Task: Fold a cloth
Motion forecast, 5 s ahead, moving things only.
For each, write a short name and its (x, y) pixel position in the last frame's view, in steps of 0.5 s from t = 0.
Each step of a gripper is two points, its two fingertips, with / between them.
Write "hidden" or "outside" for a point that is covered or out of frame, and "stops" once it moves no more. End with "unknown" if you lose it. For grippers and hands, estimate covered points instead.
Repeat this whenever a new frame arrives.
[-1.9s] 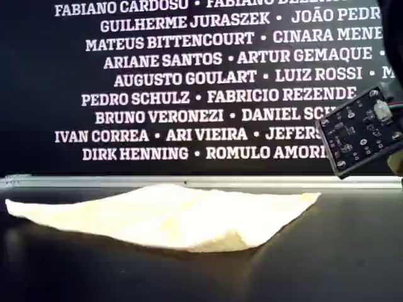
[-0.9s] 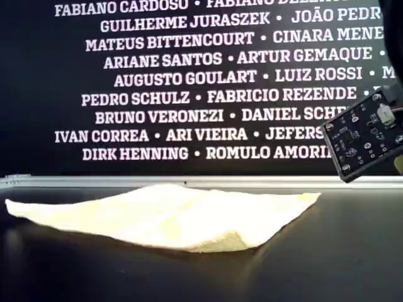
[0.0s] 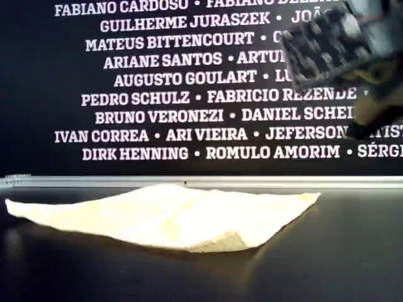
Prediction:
left gripper: outside outside outside (0, 223)/(8, 198) (5, 223)/(25, 201) (23, 220)/(44, 196) (29, 220)/(50, 195) (18, 222)/(40, 198) (9, 223)/(33, 201) (22, 223)/(43, 201) (25, 222)/(46, 201)
right gripper: (351, 136)/(331, 101) (312, 208)/(290, 161) (249, 209)/(236, 176) (237, 241)/(225, 212) (219, 251)/(208, 220) stops

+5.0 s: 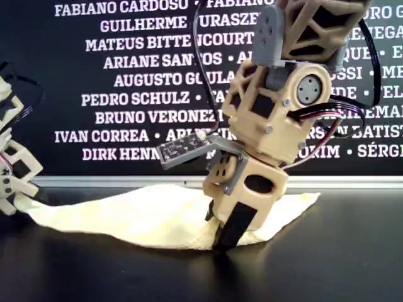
pale yellow cloth: (172, 216) (173, 217) (169, 217) (156, 215) (147, 211) (151, 198) (160, 194) (169, 190) (173, 190) (176, 187) (166, 197)
left gripper: (25, 222)/(46, 201) (28, 222)/(40, 210) (25, 219)/(30, 212) (11, 210)/(14, 205) (5, 202)/(6, 197) (29, 190)/(35, 187) (62, 184)/(69, 182) (85, 180)/(90, 179) (88, 183)/(93, 181) (89, 186)/(93, 181) (89, 189)/(98, 173)
right gripper: (217, 250)/(208, 220) (218, 248)/(213, 230) (224, 241)/(222, 231) (241, 226)/(239, 219) (254, 209)/(251, 203) (251, 182)/(248, 177) (249, 169)/(246, 165) (251, 161)/(247, 157) (255, 168)/(251, 164) (257, 157)/(252, 152) (257, 175)/(253, 168)

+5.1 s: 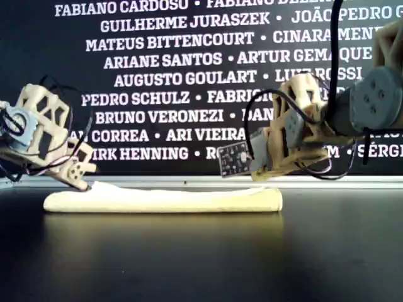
left gripper: (89, 190)/(99, 171) (21, 96)/(40, 72) outside outside outside outside outside (9, 221)/(35, 187) (36, 215)/(55, 182) (52, 212)/(68, 179) (58, 211)/(71, 183)
right gripper: (258, 180)/(253, 173) (268, 108)/(260, 99) (312, 42)/(305, 32) (365, 119)/(358, 106) (370, 150)/(363, 142) (345, 166)/(336, 155) (290, 188)/(277, 162) (285, 216)/(273, 182) (285, 217)/(274, 187) (274, 215)/(264, 186) (268, 214)/(260, 189)

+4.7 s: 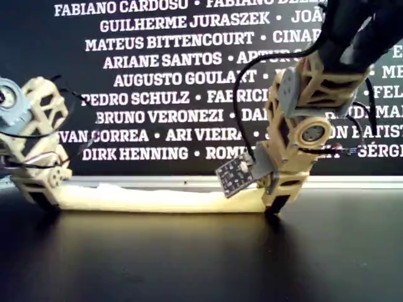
pale yellow cloth: (164, 199) (165, 199) (165, 199) (165, 200) (166, 200) (167, 204) (167, 210) (161, 214) (154, 215) (155, 218) (159, 222)
left gripper: (57, 211)/(71, 179) (58, 211)/(71, 186) (60, 210)/(71, 194) (60, 211)/(70, 199) (59, 213)/(69, 202) (51, 218)/(60, 206) (37, 225)/(46, 213) (17, 232)/(25, 217) (3, 235)/(10, 219) outside outside
right gripper: (268, 215)/(259, 186) (268, 214)/(261, 192) (267, 214)/(262, 198) (268, 214)/(263, 202) (269, 215)/(265, 204) (278, 216)/(274, 206) (292, 217)/(287, 207) (298, 218)/(293, 208) (300, 217)/(295, 207) (312, 209)/(302, 192) (330, 190)/(316, 169)

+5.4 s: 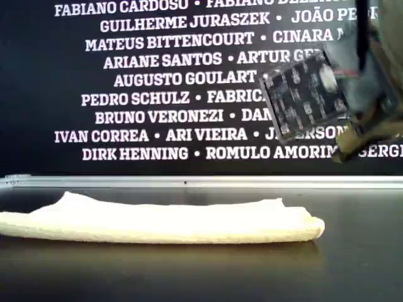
pale yellow cloth: (159, 222) (159, 222) (159, 222) (159, 222) (158, 222) (158, 222) (161, 209) (137, 206) (94, 211) (86, 219) (81, 219)
right gripper: (341, 162)/(334, 157) (343, 168)/(336, 162) (327, 205)/(318, 190) (297, 244)/(283, 216) (293, 242)/(282, 216) (293, 242)/(290, 231) (271, 177)/(266, 171) (159, 148)/(152, 144) (58, 170)/(52, 164) (38, 211)/(32, 205) (26, 208)/(10, 198)

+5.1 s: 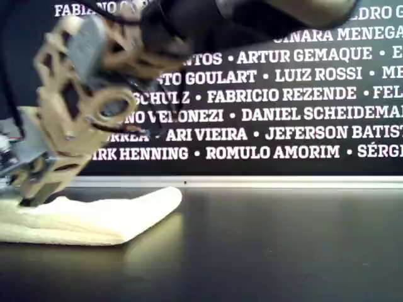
right gripper: (24, 206)/(5, 194) (57, 160)/(38, 144) (192, 95)/(184, 90) (277, 55)/(272, 48) (368, 65)/(361, 58) (401, 115)/(390, 104) outside outside outside outside outside

